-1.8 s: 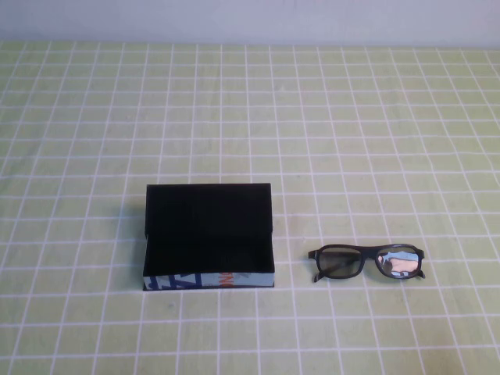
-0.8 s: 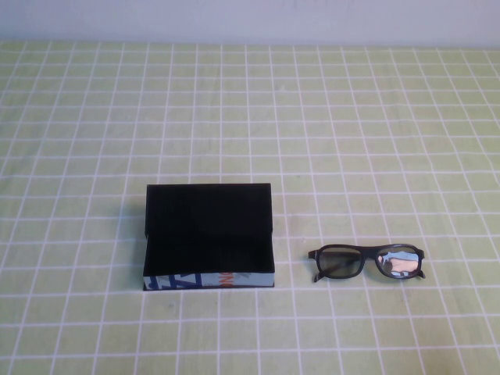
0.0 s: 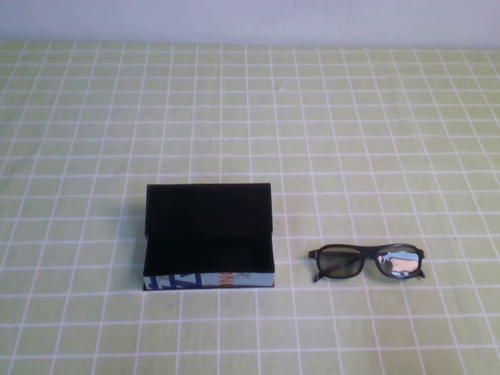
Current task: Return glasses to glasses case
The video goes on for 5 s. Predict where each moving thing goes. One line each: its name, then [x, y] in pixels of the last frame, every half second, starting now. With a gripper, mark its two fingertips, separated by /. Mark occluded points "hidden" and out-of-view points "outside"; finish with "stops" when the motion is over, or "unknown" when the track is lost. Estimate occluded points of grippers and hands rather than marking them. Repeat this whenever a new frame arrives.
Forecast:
black glasses: [366, 262] [366, 262] [366, 262] [366, 262] [366, 262] [366, 262] [366, 262] [366, 260] [368, 258] [377, 263] [335, 259]
robot's right gripper: outside [480, 364]/[480, 364] [400, 319]/[400, 319] [375, 256]/[376, 248] [368, 259]/[363, 229] [372, 262]/[367, 234] [369, 269]/[365, 241] [369, 269]/[365, 247] [371, 265]/[369, 251] [374, 266]/[374, 262] [303, 235]/[302, 229]

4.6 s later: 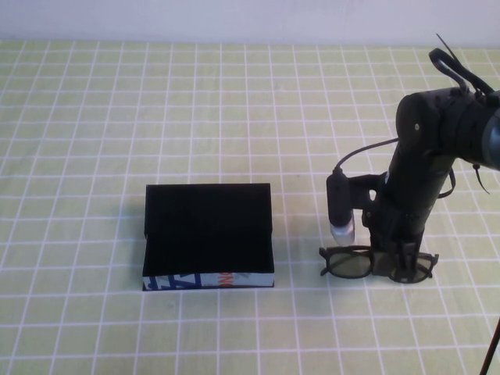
black glasses: [379, 264] [323, 258] [268, 253] [212, 247] [212, 248] [211, 249] [209, 250] [211, 246] stops
robot's right gripper: [378, 271]/[377, 267] [274, 232]/[273, 227] [212, 242]/[212, 237] [212, 251]/[212, 246] [212, 255]/[212, 250] [212, 255]/[212, 250] [211, 255]/[211, 250] [212, 260]/[213, 242] [212, 246]/[213, 228] [209, 243]/[209, 242] [207, 247]/[207, 247]

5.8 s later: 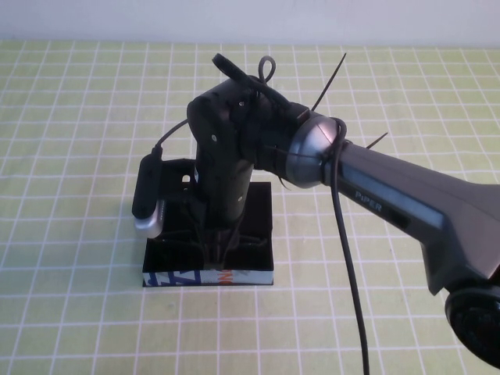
black glasses: [209, 248] [207, 248] [207, 248] [208, 249] [208, 248] [208, 247] [208, 248] [209, 253] [209, 258] stops
robot's right gripper: [210, 251]/[211, 233] [209, 237]/[212, 223] [207, 248]/[210, 230] [211, 255]/[213, 237] [213, 252]/[214, 246] [211, 243]/[212, 241] [210, 246]/[210, 245] [211, 253]/[211, 251] [208, 255]/[208, 254] [217, 268]/[217, 256] [216, 261]/[219, 236]

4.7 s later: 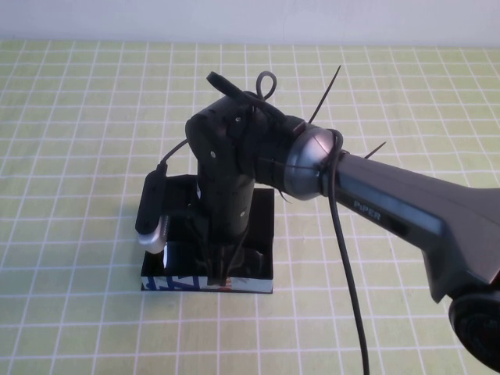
robot's left gripper: outside outside outside outside [7, 320]/[7, 320] [116, 343]/[116, 343] [202, 308]/[202, 308] [216, 300]/[216, 300] [219, 296]/[219, 296] stops
robot's right gripper: [217, 269]/[219, 246] [227, 234]/[232, 210] [239, 200]/[239, 200] [265, 172]/[265, 172] [268, 162]/[268, 162] [263, 163]/[263, 163] [262, 158]/[262, 158] [273, 142]/[273, 142] [277, 174]/[277, 174] [257, 203]/[257, 203] [256, 195]/[256, 195]

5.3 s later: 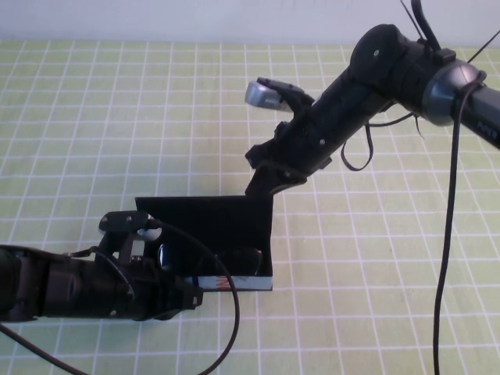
black glasses case with printed side: [206, 245] [206, 251] [206, 257] [206, 262] stops
robot's left gripper: [219, 296]/[219, 296] [219, 296]/[219, 296] [225, 309]/[225, 309] [183, 254]/[183, 254] outside outside outside outside outside stops
robot's right gripper: [252, 197]/[252, 197] [240, 225]/[240, 225] [248, 251]/[248, 251] [245, 263]/[245, 263] [265, 189]/[265, 189] [406, 204]/[406, 204] [491, 300]/[491, 300] outside outside outside outside

